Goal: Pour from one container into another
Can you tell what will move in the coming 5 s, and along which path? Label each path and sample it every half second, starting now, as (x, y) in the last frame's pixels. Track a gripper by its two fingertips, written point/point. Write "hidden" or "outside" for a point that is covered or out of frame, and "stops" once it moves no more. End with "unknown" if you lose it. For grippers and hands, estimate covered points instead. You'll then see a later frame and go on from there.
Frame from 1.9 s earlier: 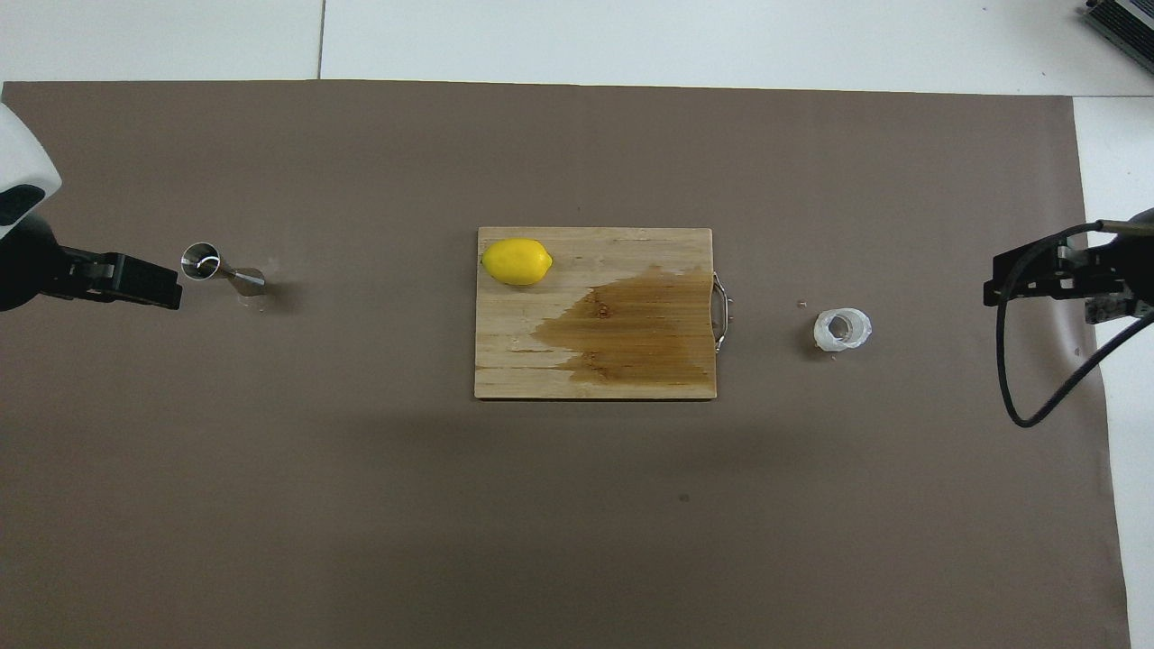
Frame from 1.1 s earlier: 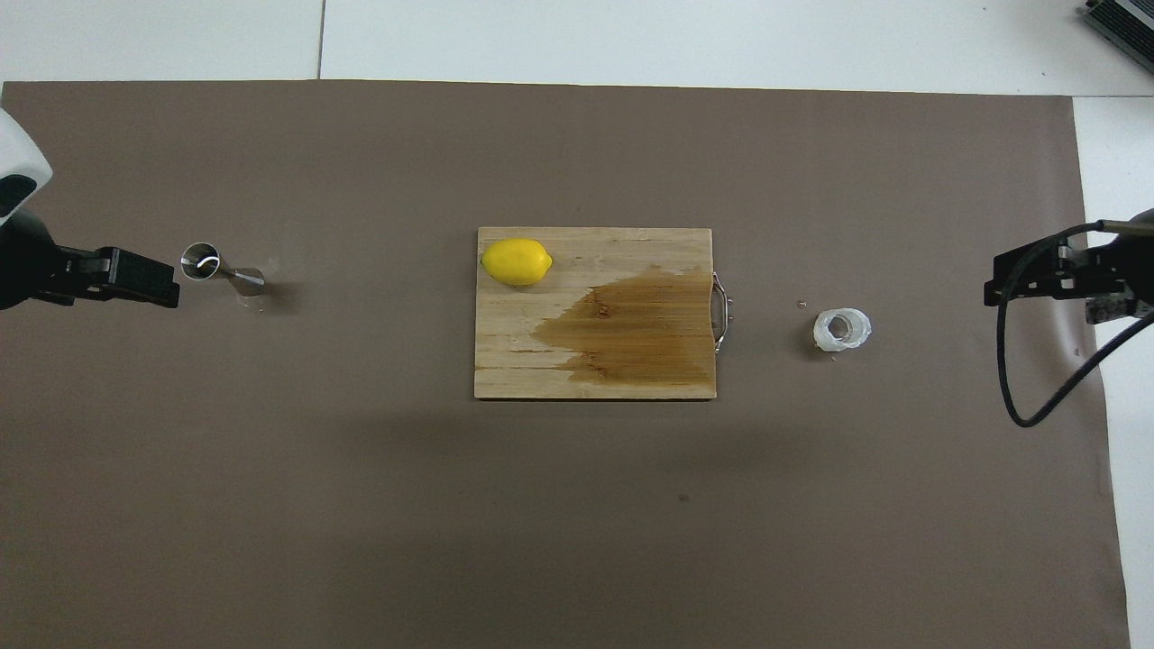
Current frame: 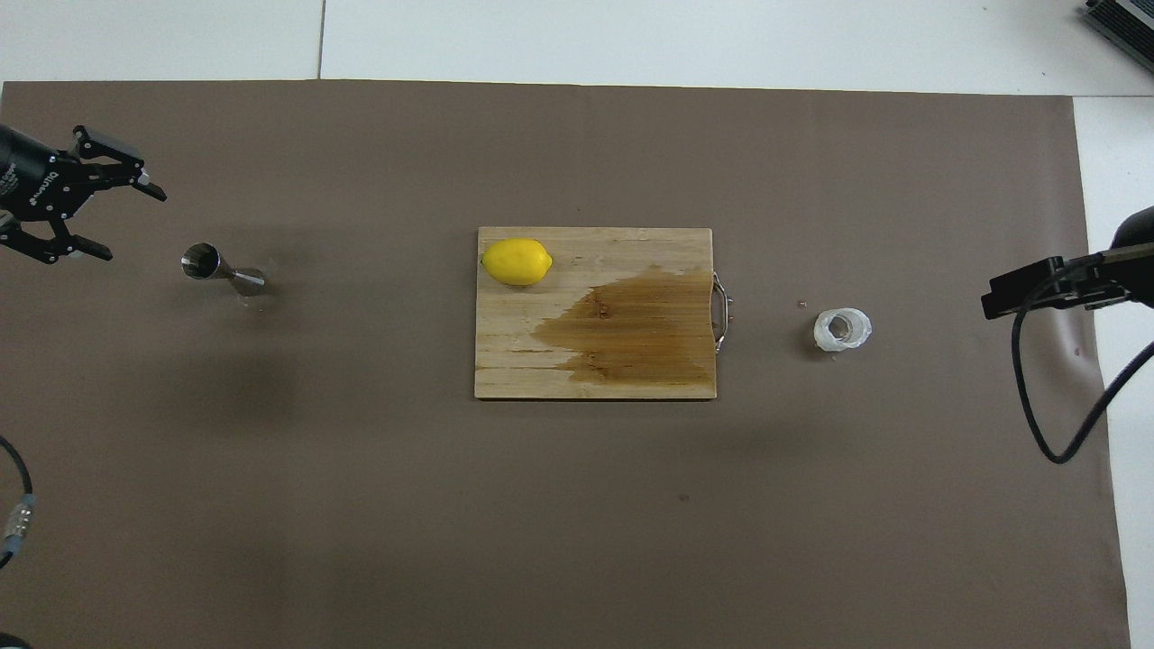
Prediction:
metal jigger: (222, 270) (222, 270) (222, 270) (222, 270) (222, 270) (222, 270) (222, 270) (219, 270) (215, 265) (220, 253) (287, 235)
robot's left gripper: (156, 196)/(105, 250) (135, 175)/(107, 239) (150, 178)/(134, 244) (155, 199)/(158, 266) (197, 222)/(204, 285) (221, 237)/(230, 297) (226, 239)/(235, 300) (240, 254)/(246, 286) (243, 260)/(245, 268) (256, 244)/(257, 251) (328, 228)/(328, 236)

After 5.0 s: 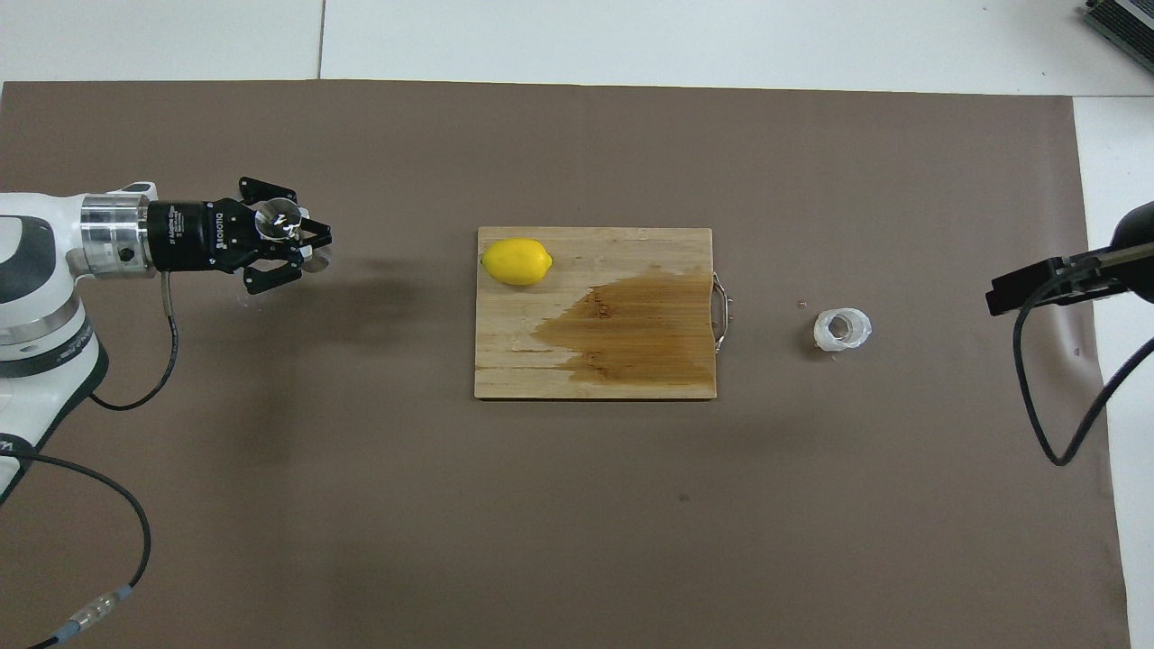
metal jigger: (290, 234) (367, 222) (470, 215) (566, 239) (582, 271) (587, 285) (585, 294) stops
robot's left gripper: (331, 227)/(332, 236) (408, 218)/(409, 226) (509, 207)/(510, 216) (592, 228)/(596, 235) (605, 257)/(609, 264) (610, 267)/(614, 274) (606, 276)/(610, 283) (604, 274)/(611, 286) (584, 255)/(614, 311) (576, 255)/(606, 314) (564, 267)/(588, 329)

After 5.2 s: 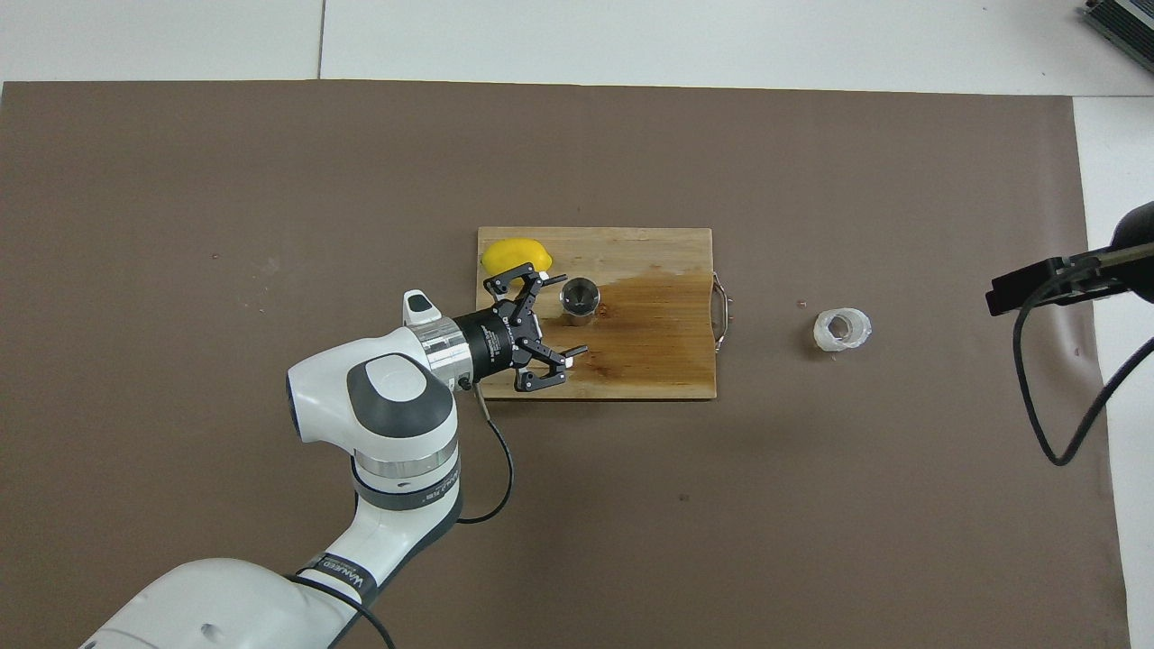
small clear cup: (842, 330) (842, 330) (842, 330) (842, 330) (842, 330) (842, 330) (842, 330) (841, 329) (821, 319) (756, 289) (675, 290)
robot's left gripper: (560, 276)/(579, 341) (545, 296)/(550, 361) (518, 291)/(495, 349) (456, 299)/(407, 343) (328, 288)/(262, 310) (198, 243)/(112, 252) (148, 250)/(42, 254) (175, 290)/(71, 289) (168, 297)/(64, 294) (181, 306)/(79, 303) (176, 303)/(75, 301)
robot's right gripper: (1093, 287)/(997, 303) (1093, 283)/(1000, 308) (1081, 258)/(1024, 326) (1029, 282)/(1014, 355) (944, 280)/(945, 346) (873, 296)/(879, 357) (842, 299)/(850, 359) (824, 309)/(829, 350) (809, 304)/(813, 337) (740, 271)/(741, 307) (676, 275)/(672, 311)

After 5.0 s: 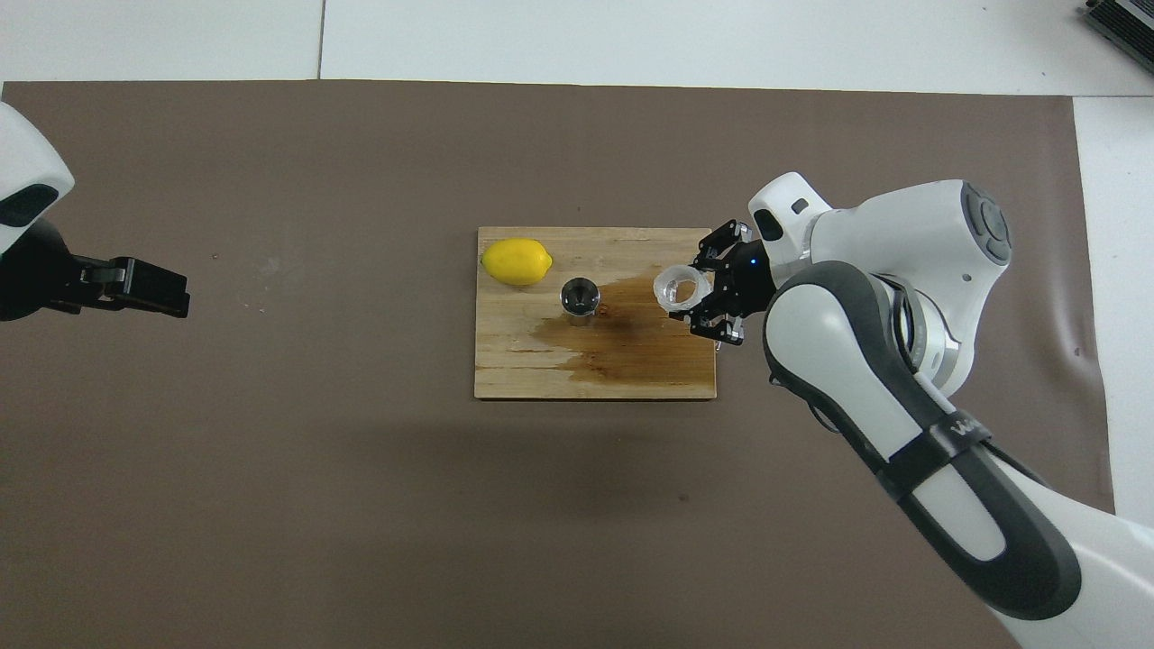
small clear cup: (678, 290) (646, 287) (622, 290) (613, 298) (613, 303) hidden hidden hidden hidden hidden hidden
robot's right gripper: (679, 276)/(675, 312) (653, 273)/(648, 310) (637, 273)/(630, 311) (632, 278)/(626, 317) (638, 281)/(634, 321) (633, 276)/(631, 317) (634, 274)/(632, 315) (626, 262)/(625, 303) stops

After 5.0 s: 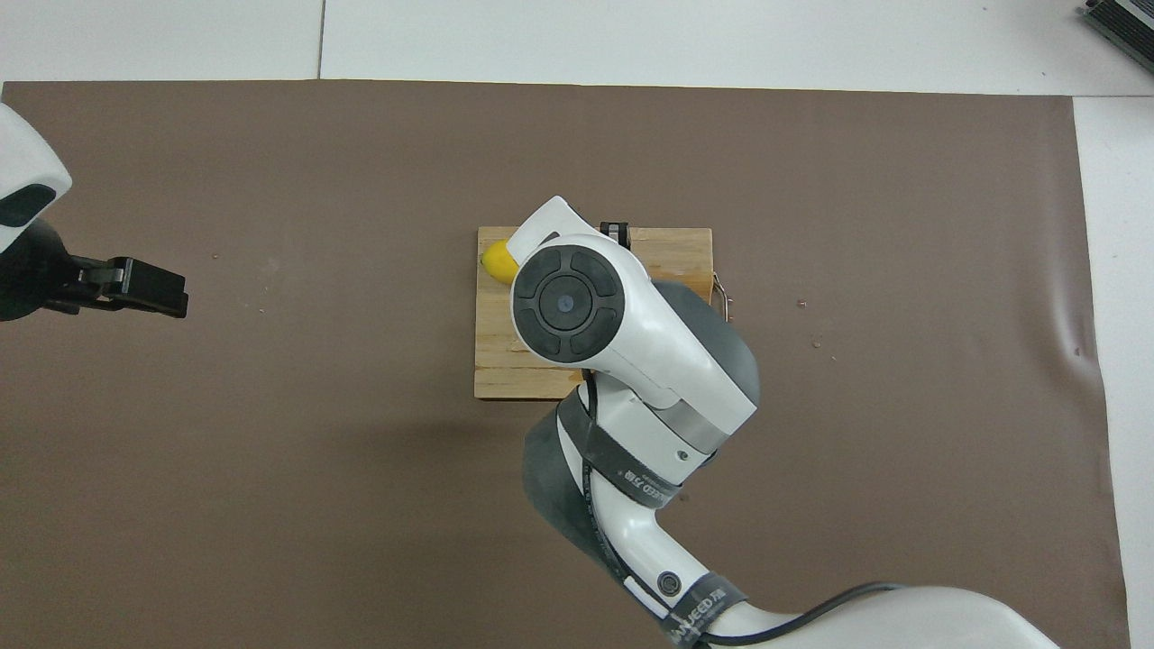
small clear cup: hidden hidden hidden hidden (703, 220) (758, 232) (812, 270) (825, 312) (824, 319) stops
robot's right gripper: (622, 268)/(621, 308) (623, 268)/(621, 308) (633, 259)/(629, 299) (628, 248)/(621, 288) (679, 215)/(673, 256) (757, 214)/(756, 253) (834, 261)/(835, 298) (812, 295)/(812, 329) (810, 300)/(810, 335) (831, 266)/(830, 331) (866, 264)/(856, 333)

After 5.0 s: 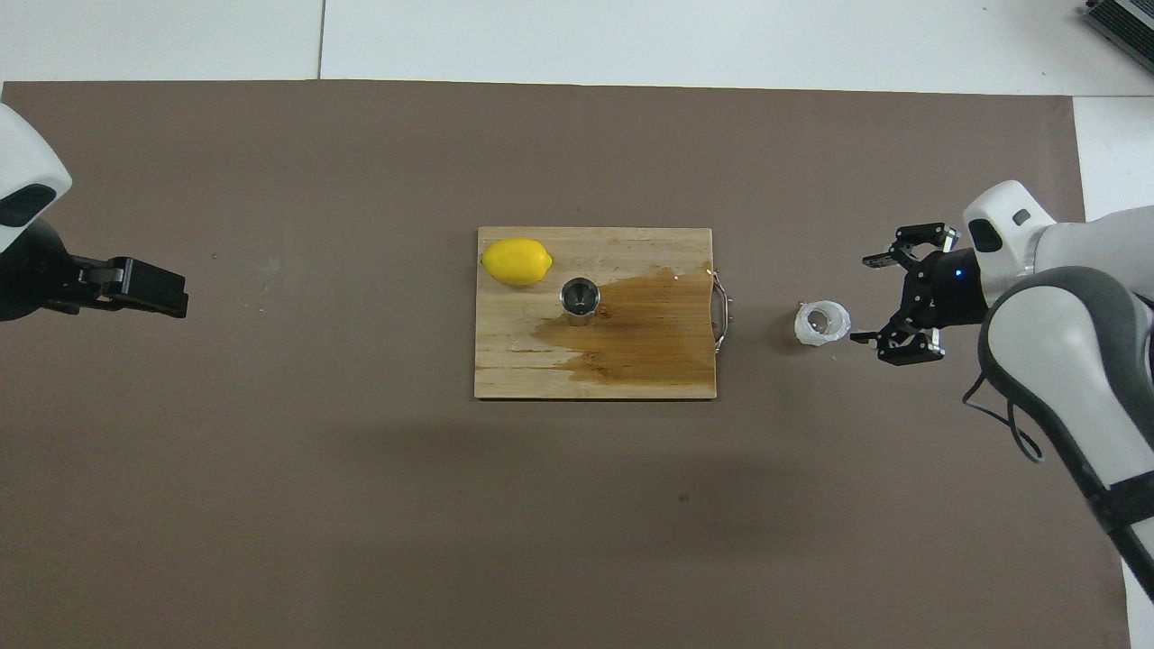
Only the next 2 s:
robot's right gripper: (867, 265)/(856, 334) (863, 293)/(823, 348) (917, 331)/(844, 348) (1024, 328)/(927, 331) (1029, 328)/(931, 332)

